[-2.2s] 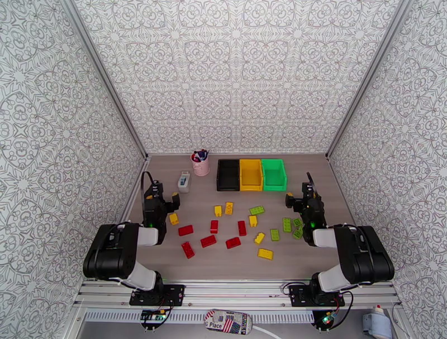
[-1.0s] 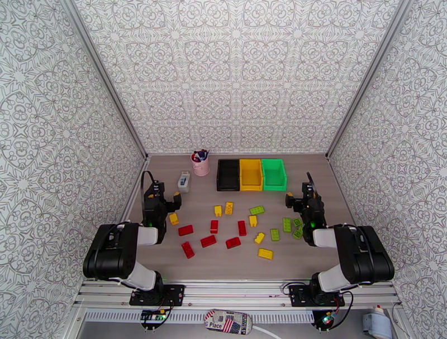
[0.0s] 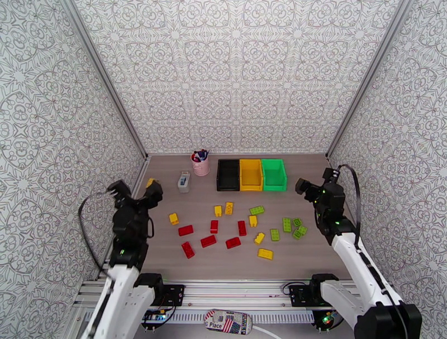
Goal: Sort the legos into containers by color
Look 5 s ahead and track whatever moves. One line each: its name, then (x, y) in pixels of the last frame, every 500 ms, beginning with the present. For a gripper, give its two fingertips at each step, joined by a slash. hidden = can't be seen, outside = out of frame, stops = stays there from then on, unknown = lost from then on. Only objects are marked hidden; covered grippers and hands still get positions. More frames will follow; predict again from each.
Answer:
small yellow lego brick: (253, 221) (253, 221) (253, 221) (253, 221) (253, 221) (253, 222) (261, 204) (269, 188) (274, 177) stops
left gripper: (124, 191)/(152, 181) (153, 214)/(176, 207) (195, 220)/(212, 224) (204, 220)/(220, 227) (204, 219)/(220, 226) (205, 220)/(221, 227) (221, 200)/(234, 206) (224, 196)/(235, 202) (221, 199)/(232, 206) (210, 210)/(223, 215) (201, 215)/(216, 220)
right gripper: (300, 185)/(325, 190) (285, 209)/(305, 213) (260, 218)/(276, 217) (251, 220)/(266, 218) (248, 221)/(261, 219) (249, 222)/(257, 221) (258, 203)/(266, 204) (264, 183)/(275, 185) (268, 172)/(282, 173) (261, 194)/(276, 193) (236, 211)/(251, 209)

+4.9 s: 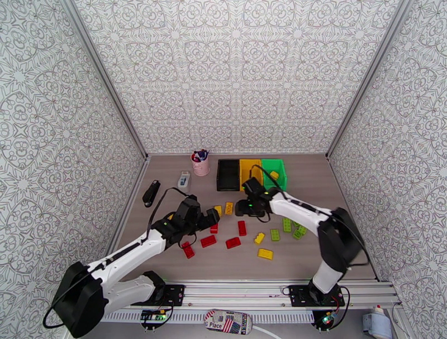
long yellow lego brick: (229, 208) (229, 208) (230, 208) (232, 209) (235, 209) hidden hidden hidden (273, 171) stops
left gripper: (202, 215)/(217, 220) (198, 218)/(213, 222) (196, 220)/(210, 224) (199, 218)/(213, 223) (208, 211)/(221, 216) (218, 199)/(230, 205) (228, 187)/(240, 194) (225, 188)/(237, 194) (202, 207)/(216, 211) (188, 219)/(202, 223) (183, 224)/(197, 228)
right gripper: (238, 212)/(254, 209) (229, 209)/(243, 207) (224, 207)/(236, 207) (227, 209)/(236, 208) (235, 205)/(245, 204) (249, 193)/(260, 193) (263, 182)/(276, 182) (261, 183)/(275, 183) (237, 202)/(252, 200) (219, 212)/(233, 209) (211, 214)/(223, 212)

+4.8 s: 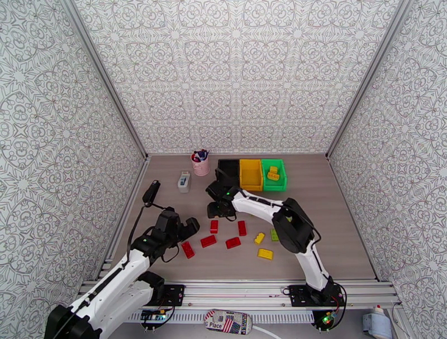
small yellow lego brick: hidden (217, 211) (222, 211) hidden hidden (270, 179) stops
left gripper: (183, 224)/(197, 227) (183, 225)/(197, 229) (190, 220)/(204, 223) (232, 188)/(242, 194) (255, 170)/(265, 176) (244, 176)/(255, 182) (233, 193)/(244, 199) (222, 210)/(233, 217) (216, 218)/(228, 225) stops
right gripper: (211, 215)/(224, 212) (212, 213)/(221, 211) (217, 213)/(226, 211) (252, 199)/(261, 200) (274, 181)/(283, 183) (267, 170)/(280, 172) (261, 188)/(275, 189) (254, 207)/(270, 206) (254, 229)/(269, 228) (252, 237)/(267, 237) (252, 238)/(264, 238)

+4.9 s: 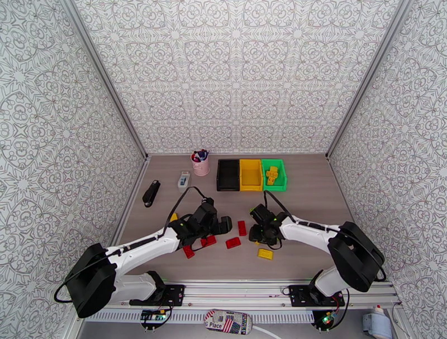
small yellow lego brick: (258, 239) (258, 239) (267, 218) (273, 197) (276, 181) stops
left gripper: (217, 221)/(228, 227) (219, 218)/(231, 225) (236, 200)/(247, 207) (240, 192)/(250, 199) (239, 188)/(250, 195) (226, 203)/(237, 209) (215, 215)/(229, 221) (213, 215)/(227, 221) (211, 216)/(225, 222) (214, 213)/(228, 219) (220, 209)/(233, 215)
right gripper: (252, 239)/(264, 239) (254, 237)/(263, 238) (263, 217)/(272, 218) (268, 189)/(279, 192) (273, 169)/(286, 172) (267, 198)/(283, 199) (260, 234)/(276, 233) (260, 244)/(276, 243) (261, 255)/(275, 253) (261, 253)/(273, 251) (260, 243)/(271, 242)

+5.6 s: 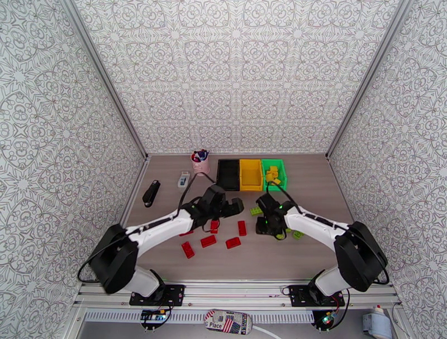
yellow lego brick: hidden hidden (174, 219) (174, 219) (174, 219) (174, 219) (174, 219) (174, 220) (176, 219) (194, 206) (231, 193)
left gripper: (228, 203)/(240, 209) (238, 183)/(249, 189) (232, 176)/(243, 182) (199, 191)/(213, 195) (175, 204)/(189, 206) (166, 215)/(180, 214) (167, 221)/(180, 218) (169, 221)/(180, 217) (172, 220)/(180, 216) (190, 205)/(195, 208) (229, 189)/(230, 196)
right gripper: (259, 231)/(269, 232) (267, 193)/(276, 195) (270, 168)/(282, 170) (265, 173)/(279, 173) (239, 196)/(254, 193) (217, 216)/(231, 211) (217, 222)/(231, 217) (218, 222)/(232, 217) (219, 222)/(233, 217) (232, 212)/(247, 209) (267, 202)/(284, 205)

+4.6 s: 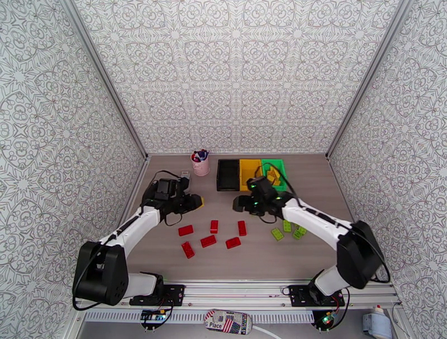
yellow lego brick: (200, 202) (239, 191) (265, 176) (277, 179) stops
lime green lego brick: (277, 234) (277, 234) (277, 234) (277, 234) (277, 234) (277, 234) (276, 234) (271, 234) (267, 233) (263, 222) (257, 182)
left gripper: (196, 200)/(200, 205) (237, 187)/(238, 194) (262, 172)/(263, 179) (260, 164)/(269, 171) (249, 166)/(260, 173) (227, 188)/(239, 195) (211, 215)/(224, 222) (209, 218)/(222, 225) (207, 221)/(220, 227) (206, 216)/(219, 221) (222, 187)/(233, 193)
right gripper: (236, 208)/(251, 206) (275, 200)/(292, 205) (284, 211)/(302, 218) (285, 215)/(303, 222) (282, 218)/(300, 223) (275, 224)/(291, 228) (268, 231)/(282, 233) (264, 231)/(277, 233) (261, 232)/(271, 232) (258, 220)/(268, 220) (253, 177)/(262, 179)

